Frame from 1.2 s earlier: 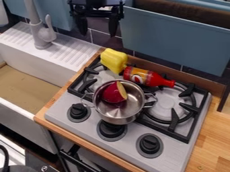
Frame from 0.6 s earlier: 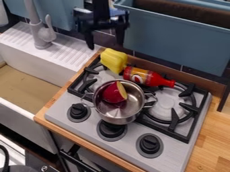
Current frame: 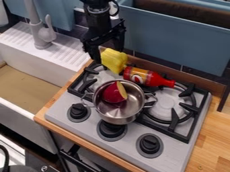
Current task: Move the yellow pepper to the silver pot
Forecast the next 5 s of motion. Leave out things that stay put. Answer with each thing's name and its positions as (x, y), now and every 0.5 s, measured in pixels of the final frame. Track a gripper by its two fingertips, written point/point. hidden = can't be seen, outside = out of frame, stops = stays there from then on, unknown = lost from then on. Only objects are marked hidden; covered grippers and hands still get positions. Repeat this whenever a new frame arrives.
yellow bell pepper: (114, 60) (114, 61) (111, 65) (112, 64) (112, 64) (105, 55) (93, 45) (98, 49) (102, 61) (104, 81) (108, 95)
black robot gripper: (98, 62)/(120, 53) (109, 68)/(126, 53) (107, 78)/(123, 62) (107, 75)/(122, 61) (107, 75)/(121, 60) (99, 67)/(115, 53) (86, 57)/(104, 43) (90, 62)/(108, 46) (93, 74)/(112, 57) (96, 94)/(115, 76) (97, 103)/(117, 86)

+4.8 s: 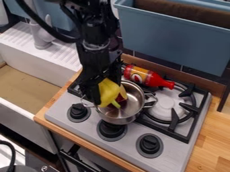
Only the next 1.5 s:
yellow bell pepper: (106, 91) (110, 100) stops
black robot gripper: (97, 104)/(117, 86) (96, 101)/(118, 86) (95, 87)/(116, 71) (92, 69)/(112, 55)

